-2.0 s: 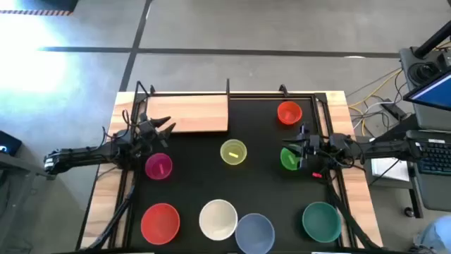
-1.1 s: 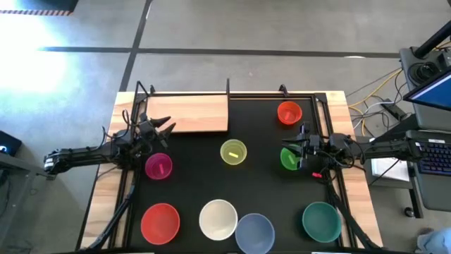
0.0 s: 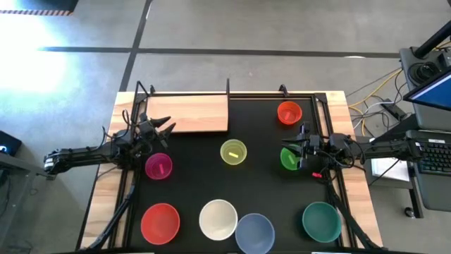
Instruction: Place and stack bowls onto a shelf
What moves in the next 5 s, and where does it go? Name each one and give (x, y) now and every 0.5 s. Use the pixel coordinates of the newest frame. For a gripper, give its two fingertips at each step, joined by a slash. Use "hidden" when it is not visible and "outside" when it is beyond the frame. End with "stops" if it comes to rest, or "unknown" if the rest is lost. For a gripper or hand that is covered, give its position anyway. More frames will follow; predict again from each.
left gripper: (176, 123)/(171, 116) (176, 123)/(171, 116) (176, 123)/(171, 116) (176, 123)/(171, 116) (176, 123)/(171, 116) (176, 123)/(171, 116) (176, 123)/(171, 116) (176, 123)/(171, 116) (175, 121)/(171, 116) (175, 131)/(169, 126) (167, 151)/(178, 145)

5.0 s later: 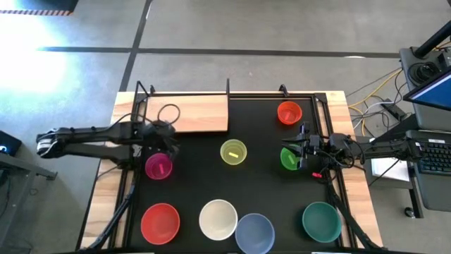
pink translucent cup: (159, 167) (159, 167) (158, 167) (160, 166) (168, 156) (174, 128) (168, 120) (163, 116) stops
left gripper: (167, 151)/(178, 145) (163, 164)/(177, 156) (164, 168)/(176, 164) (168, 166)/(173, 165) (175, 158)/(179, 157) (181, 134)/(185, 132) (175, 124)/(179, 121) (172, 119)/(176, 116) (170, 119)/(183, 111) (190, 141)/(197, 127) (213, 154)/(219, 141)

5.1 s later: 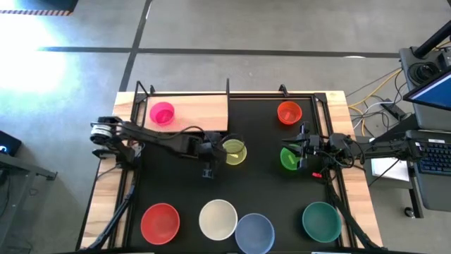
yellow translucent cup: (233, 152) (231, 151) (227, 149) (216, 142) (183, 119) (159, 111) stops
left gripper: (217, 157)/(223, 143) (218, 155)/(223, 148) (217, 153)/(220, 150) (206, 146)/(209, 143) (174, 124)/(177, 121) (153, 118)/(156, 115) stops

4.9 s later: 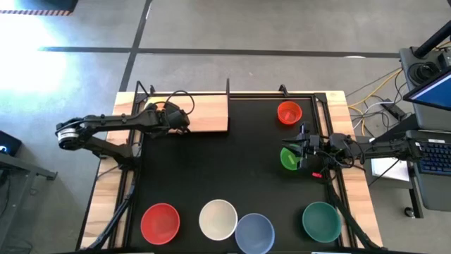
left gripper: (152, 117)/(156, 114) (154, 123)/(157, 110) (163, 127)/(165, 112) (175, 139)/(178, 122) (182, 149)/(187, 131) stops
right gripper: (283, 146)/(282, 140) (283, 146)/(282, 140) (283, 146)/(282, 140) (283, 146)/(282, 140) (284, 146)/(283, 140) (285, 146)/(284, 139) (286, 145)/(285, 138) (288, 145)/(285, 138) (290, 150)/(286, 141) (292, 155)/(287, 145) (292, 154)/(288, 148)

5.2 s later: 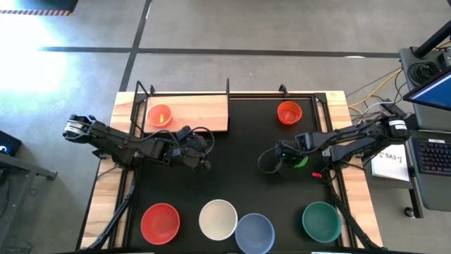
green translucent cup: (295, 155) (261, 163) (253, 177) (248, 181) (245, 183) (244, 182) (244, 176) (226, 154) (190, 121) (162, 108) (157, 109)
left gripper: (183, 149)/(190, 131) (201, 162)/(205, 145) (217, 174)/(223, 164) (225, 182)/(230, 169) (232, 190)/(237, 176) (235, 191)/(237, 179) (236, 188)/(237, 186) (219, 163)/(221, 160) (184, 129)/(187, 127) (159, 117)/(162, 115) (156, 118)/(159, 115)
right gripper: (291, 152)/(288, 149) (268, 162)/(266, 158) (264, 178)/(261, 175) (259, 180)/(256, 178) (255, 182)/(253, 179) (256, 186)/(250, 179) (255, 178)/(246, 168) (265, 154)/(256, 142) (269, 139)/(264, 125) (272, 137)/(268, 124) (273, 139)/(269, 125)

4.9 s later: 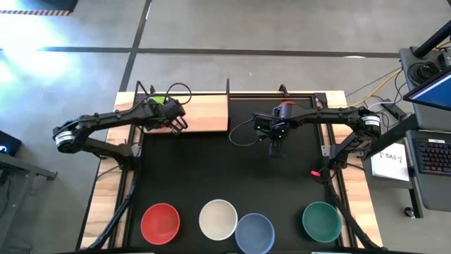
red translucent cup: (290, 113) (290, 113) hidden (290, 113) (290, 113) (289, 119) (278, 136) (261, 164) (254, 183) (251, 188) (249, 190)
left gripper: (156, 118)/(159, 115) (156, 120)/(159, 115) (156, 122)/(161, 110) (162, 121)/(166, 106) (169, 123)/(171, 106) (175, 129)/(179, 112) (191, 146)/(195, 129) (209, 168)/(213, 152) (222, 183)/(225, 167) (229, 193)/(234, 179) (232, 202)/(242, 194)
right gripper: (273, 139)/(269, 126) (274, 137)/(270, 124) (278, 130)/(273, 116) (285, 120)/(279, 108) (288, 114)/(282, 105) (287, 116)/(284, 113) (280, 133)/(277, 130) (270, 163)/(267, 160) (267, 184)/(265, 181) (265, 190)/(263, 187) (264, 191)/(261, 188)

